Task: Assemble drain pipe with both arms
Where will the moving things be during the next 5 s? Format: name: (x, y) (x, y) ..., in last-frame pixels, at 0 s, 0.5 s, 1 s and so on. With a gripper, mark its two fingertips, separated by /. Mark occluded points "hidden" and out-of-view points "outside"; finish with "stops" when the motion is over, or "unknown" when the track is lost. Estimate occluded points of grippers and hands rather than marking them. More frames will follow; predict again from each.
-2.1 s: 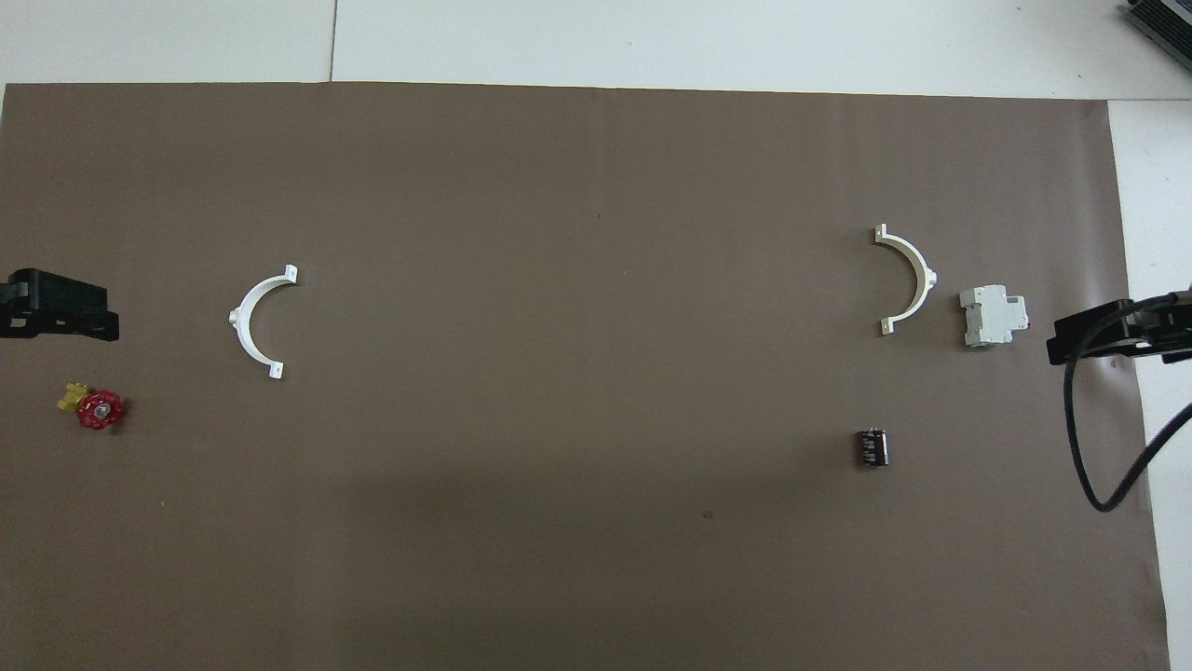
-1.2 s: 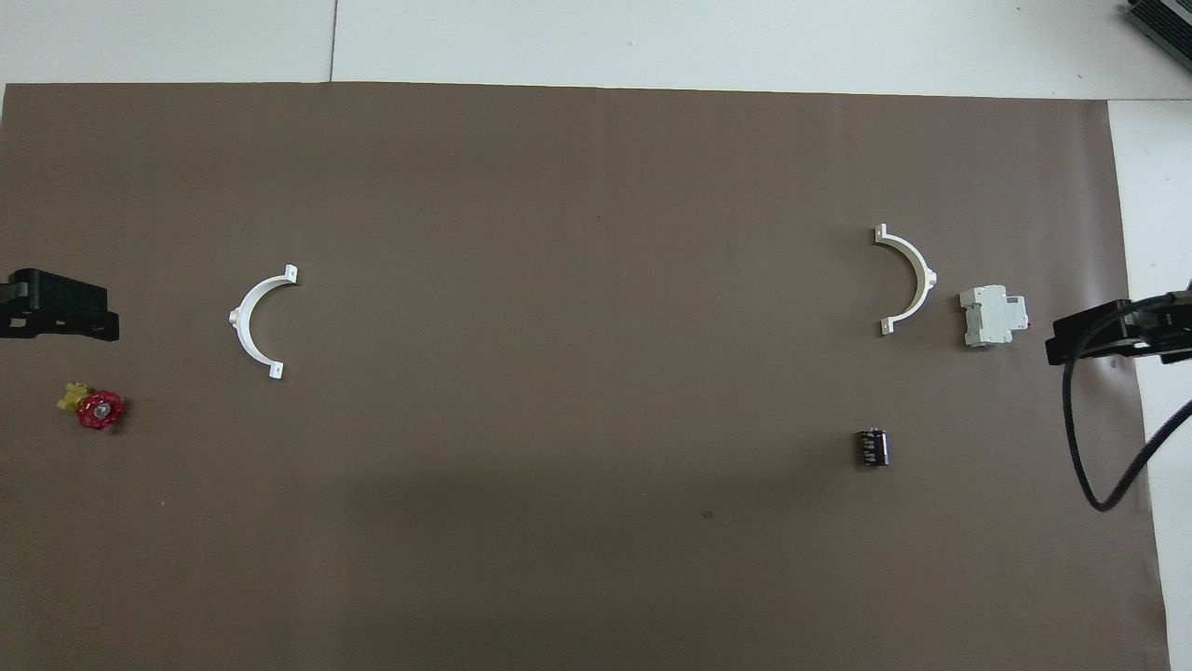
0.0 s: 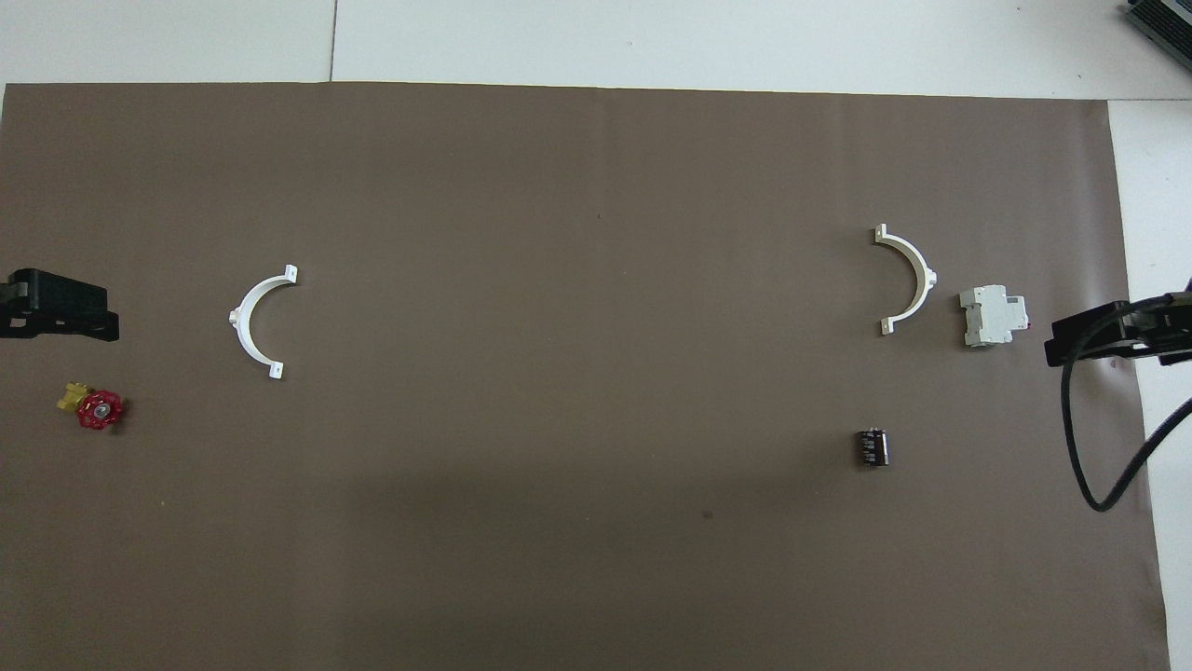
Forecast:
white half-ring pipe clamp: (907, 280) (907, 280) (907, 280) (907, 280) (903, 280) (874, 280) (779, 288) (658, 314) (619, 333) (619, 339) (616, 344)
robot's right gripper: (1162, 352)/(1057, 353) (1093, 323)/(999, 325) (957, 261)/(888, 268) (958, 261)/(899, 274) (936, 267)/(890, 277) (908, 268)/(896, 272) (794, 269)/(781, 273) (672, 307)/(659, 311) (648, 318)/(634, 321) (646, 328)/(632, 332) (648, 329)/(624, 335)

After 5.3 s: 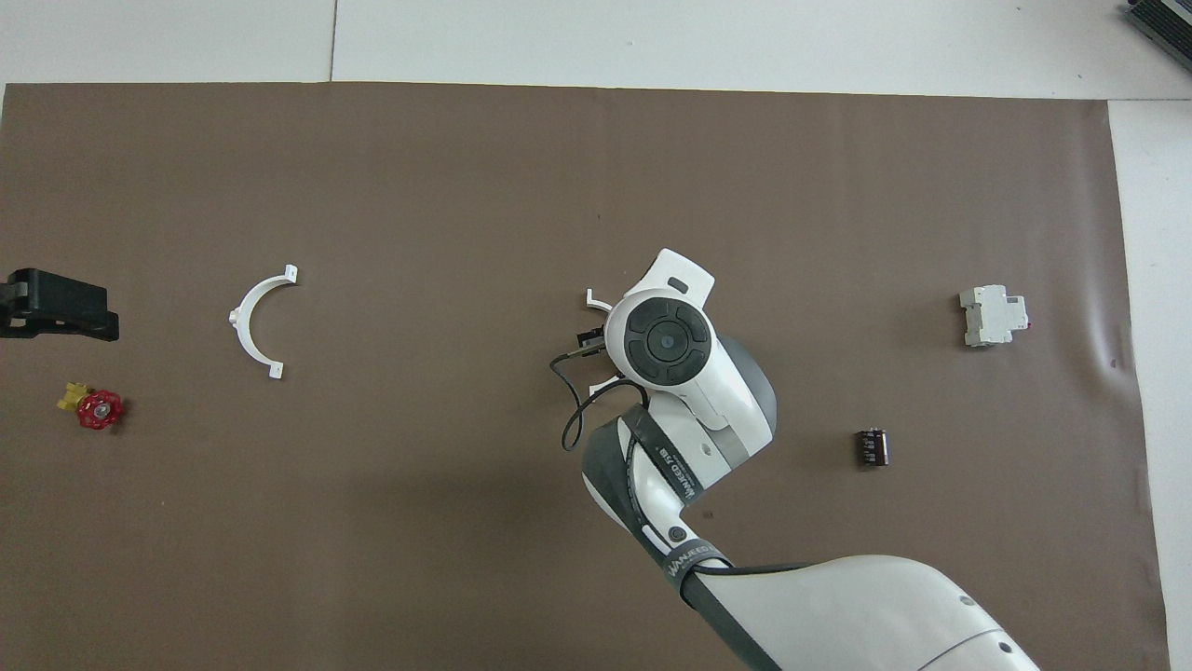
robot's left gripper: (103, 325)/outside (103, 325)/outside (103, 325)/outside (103, 325)/outside (103, 325)/outside (103, 325)/outside (103, 325)/outside (118, 355)/(0, 372) (129, 359)/(10, 374) (129, 303)/(31, 306) (207, 282)/(132, 283)
robot's right gripper: (662, 320)/(607, 334) (766, 279)/(693, 285) (900, 275)/(818, 276) (1068, 301)/(977, 305) (1154, 315)/(1060, 319) outside/(1111, 307) (1177, 348)/(1080, 337) (1149, 324)/(1057, 313) stops

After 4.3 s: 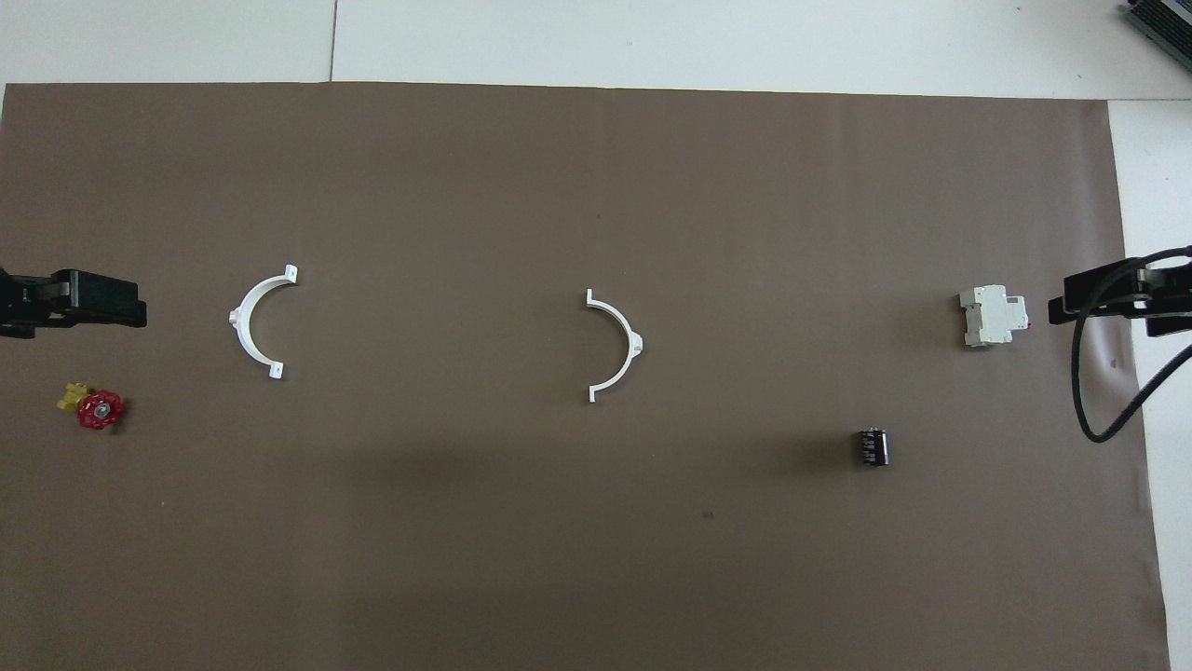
white half-ring pipe clamp: (263, 321) (263, 321) (263, 321) (261, 320) (258, 308) (306, 273) (441, 288) (515, 316) (539, 336) (553, 345) (559, 349)
robot's left gripper: (131, 312)/(22, 325) (171, 282)/(87, 282) (230, 295)/(161, 296) (252, 303)/(198, 303) (238, 305)/(224, 305) (287, 260)/(273, 258) (439, 270)/(425, 264) (504, 302)/(491, 298) (528, 325)/(514, 322) (533, 333)/(520, 330) (541, 341)/(528, 339)

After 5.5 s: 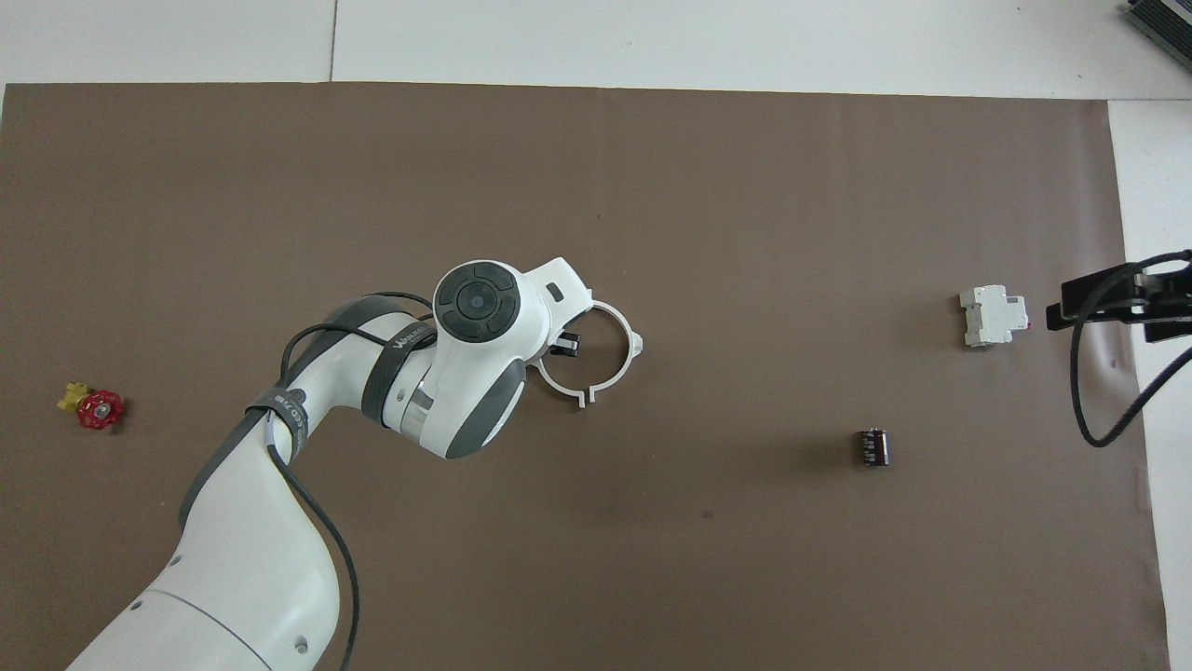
robot's left gripper: (541, 341)/(528, 339) (541, 341)/(528, 339) (542, 339)/(528, 338) (544, 335)/(531, 334) (544, 336)/(531, 334) (562, 329)/(530, 325) (563, 318)/(500, 312) (497, 299)/(422, 293) (382, 296)/(296, 282) (241, 302)/(145, 295) (229, 300)/(132, 294)

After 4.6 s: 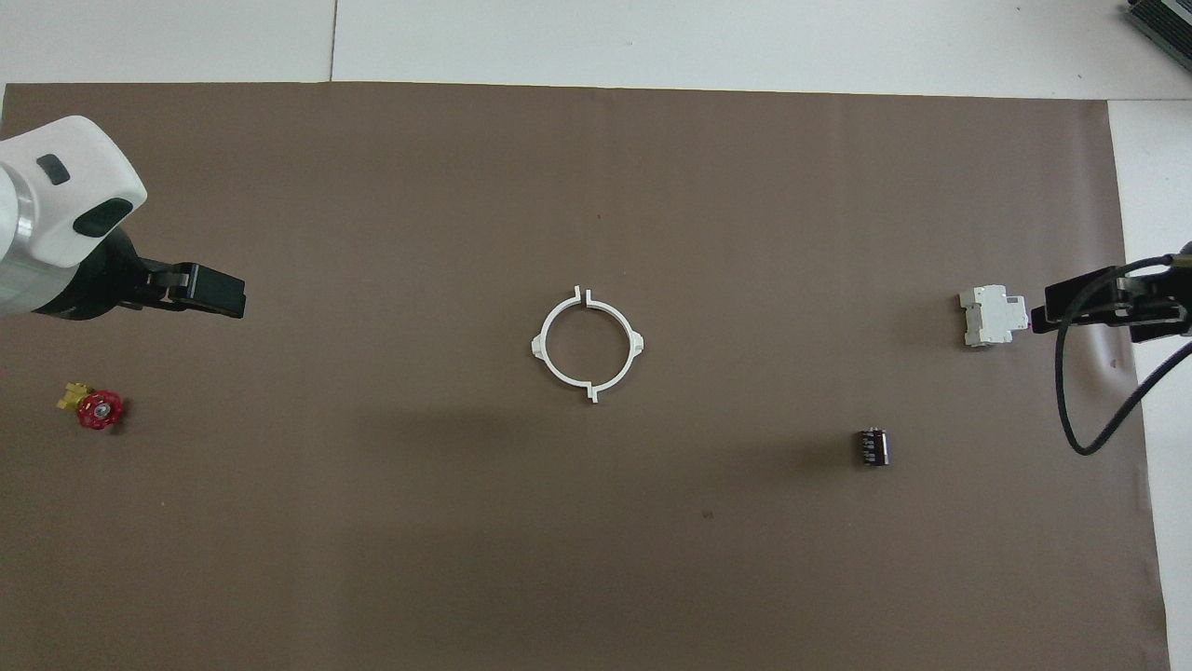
robot's left gripper: (235, 302)/(139, 295) (228, 297)/(131, 291) (78, 276)/outside (1, 283)/outside outside outside outside outside outside (39, 269)/outside (122, 286)/(2, 291)
robot's right gripper: (1134, 330)/(1041, 322) (1126, 329)/(1033, 322) (1124, 337)/(1030, 330) (1102, 308)/(1002, 313) (1137, 321)/(1035, 321) (1101, 327)/(999, 328) (1112, 327)/(1009, 327) (1117, 335)/(1014, 334) stops

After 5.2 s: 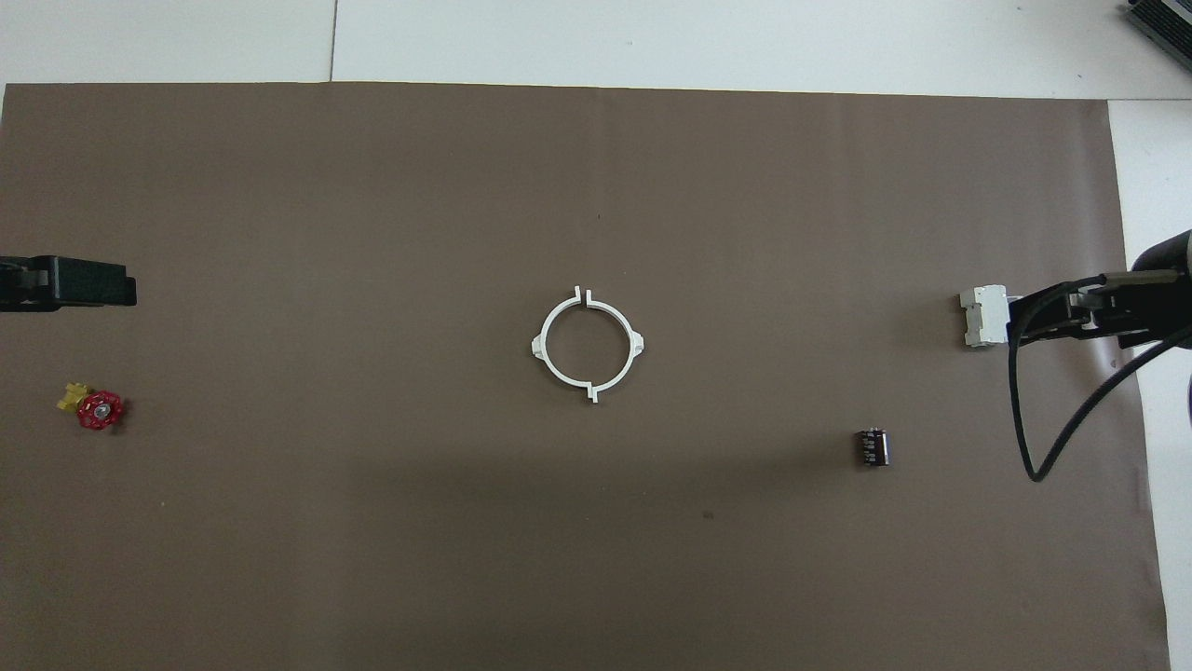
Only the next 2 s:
robot's left gripper: (121, 288)/(1, 294) (131, 304)/(13, 309) (114, 315)/outside stops

